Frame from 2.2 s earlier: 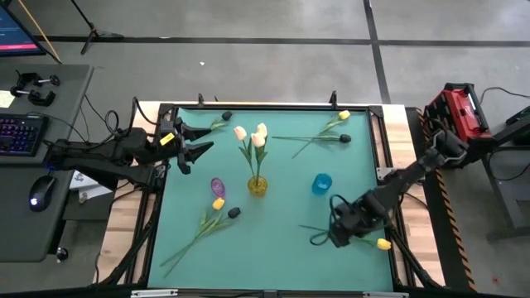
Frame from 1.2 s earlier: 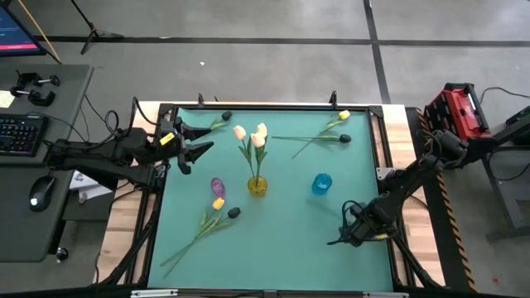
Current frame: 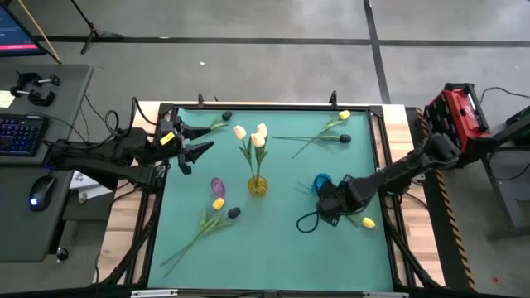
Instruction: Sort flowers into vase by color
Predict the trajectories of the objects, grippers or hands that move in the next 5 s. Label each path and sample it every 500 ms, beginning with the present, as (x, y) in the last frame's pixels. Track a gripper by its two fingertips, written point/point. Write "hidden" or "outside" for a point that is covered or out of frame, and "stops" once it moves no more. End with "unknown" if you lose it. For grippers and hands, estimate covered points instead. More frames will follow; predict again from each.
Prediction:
yellow tulip: (343, 209) (343, 209) (341, 208) (334, 209) (333, 219) (335, 222) (336, 222) (336, 221) (336, 211) (335, 170) (342, 143)
robot's left gripper: (211, 130)/(213, 142) (211, 131)/(213, 143) (211, 131)/(213, 143) (211, 131)/(213, 143) (211, 131)/(213, 143) (211, 131)/(213, 143) (211, 129)/(213, 141) (210, 128)/(213, 140) (209, 126)/(212, 138) (206, 121)/(211, 132) (206, 121)/(210, 132)
robot's right gripper: (330, 208)/(338, 195) (328, 205)/(331, 199) (327, 211)/(327, 211) (319, 230)/(319, 230) (328, 233)/(327, 232) (328, 231)/(335, 218) (330, 227)/(345, 230) (326, 223)/(341, 226) (338, 219)/(339, 219) (331, 170)/(331, 170) (340, 142)/(340, 142)

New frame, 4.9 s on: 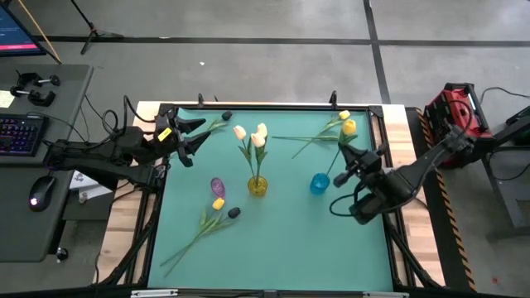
yellow tulip: (343, 142) (339, 149) (332, 164) (333, 162) (334, 156) (335, 151) stops
yellow tulip: (199, 233) (199, 233) (199, 233) (199, 233) (199, 233) (199, 233) (199, 231) (199, 227) (200, 221) (216, 191) (246, 172)
robot's left gripper: (206, 121)/(210, 132) (206, 121)/(210, 132) (206, 121)/(210, 132) (206, 121)/(210, 132) (215, 159)/(217, 169) (197, 215)/(203, 222) (200, 225)/(207, 232) (200, 221)/(202, 224) (203, 221)/(203, 221) (229, 194)/(229, 194) (284, 183)/(284, 183)
robot's right gripper: (340, 143)/(340, 143) (337, 149)/(337, 149) (328, 163)/(333, 159) (330, 178)/(342, 163) (335, 192)/(346, 177) (335, 191)/(348, 179) (335, 192)/(348, 180) (335, 192)/(348, 180) (334, 193)/(347, 180) (326, 190)/(339, 178) (325, 165)/(339, 154)

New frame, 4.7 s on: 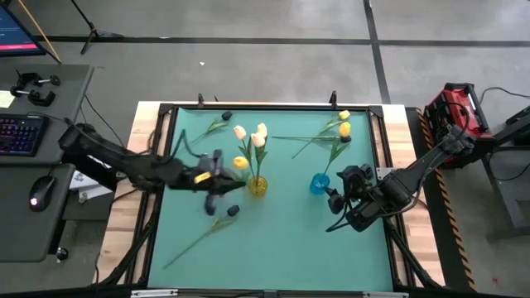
yellow tulip: (224, 179) (258, 168) (292, 158) (320, 151) (320, 158) (312, 165) stops
robot's left gripper: (246, 183)/(246, 183) (302, 176)/(302, 176) (325, 160)/(325, 160) (324, 149)/(324, 149) (324, 157)/(324, 157) (321, 159)/(324, 170) (308, 143)/(311, 160) (264, 154)/(265, 173) (204, 205)/(209, 219) (203, 217)/(209, 232) (205, 221)/(209, 230)
robot's right gripper: (324, 187)/(337, 175) (331, 153)/(345, 141) (335, 144)/(350, 131) (335, 144)/(350, 131) (335, 144)/(350, 131) (335, 144)/(350, 131) (335, 144)/(351, 131) (335, 145)/(350, 131) (334, 147)/(349, 134) stops

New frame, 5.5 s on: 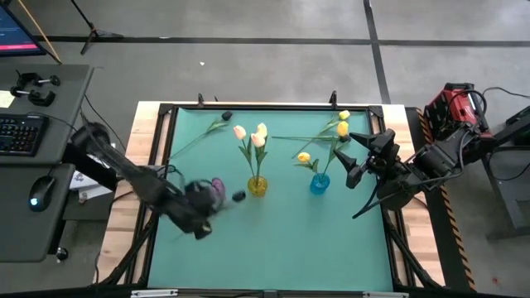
black tulip: (213, 213) (195, 142) (199, 147) (206, 151) (217, 154) (210, 151) (201, 152) stops
robot's left gripper: (216, 212)/(216, 212) (200, 144)/(200, 144) (200, 145)/(200, 145) (206, 151)/(206, 151) (213, 161)/(217, 166) (206, 155)/(210, 167) (178, 89)/(189, 97) (203, 82)/(215, 88) (194, 96)/(206, 97) (199, 118)/(210, 121) (204, 125)/(214, 131)

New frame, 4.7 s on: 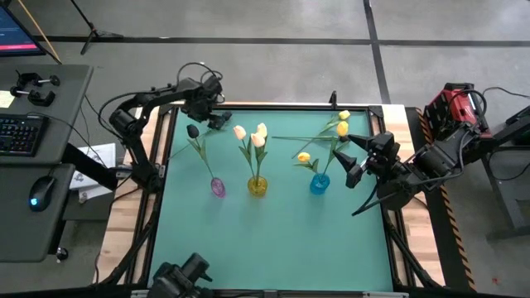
black tulip: (207, 131) (207, 131) (207, 131) (207, 131) (207, 131) (207, 131) (209, 88) (205, 66) (196, 105) (197, 144) (199, 150)
robot's left gripper: (201, 122)/(212, 127) (205, 124)/(214, 131) (203, 124)/(212, 131) (204, 123)/(212, 131) (204, 129)/(213, 135) (209, 134)/(210, 135) (218, 96)/(218, 96) (214, 59)/(214, 59) (197, 108)/(197, 108) (208, 161)/(208, 161) (206, 155)/(206, 155)

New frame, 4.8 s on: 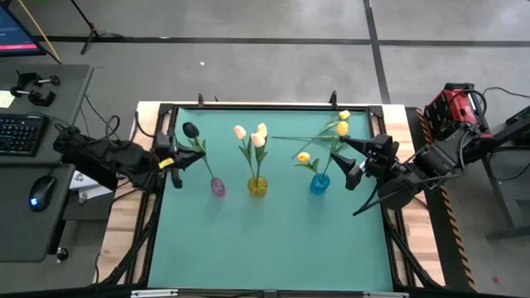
black tulip: (199, 149) (200, 151) (200, 150) (201, 151) (206, 159) (213, 170) (225, 172) stops
robot's left gripper: (206, 152)/(206, 152) (207, 154)/(207, 154) (207, 152)/(207, 152) (206, 154)/(206, 154) (210, 158)/(210, 160) (208, 162)/(208, 173) (191, 138)/(189, 153) (172, 91)/(175, 106) (194, 109)/(197, 122) (223, 89)/(231, 98) (234, 69)/(240, 77)
robot's right gripper: (332, 153)/(345, 141) (331, 153)/(344, 141) (331, 153)/(344, 141) (331, 156)/(343, 144) (330, 158)/(342, 145) (329, 159)/(341, 147) (332, 142)/(343, 137) (349, 76)/(361, 87) (346, 107)/(359, 117) (334, 110)/(343, 122) (336, 122)/(344, 135)

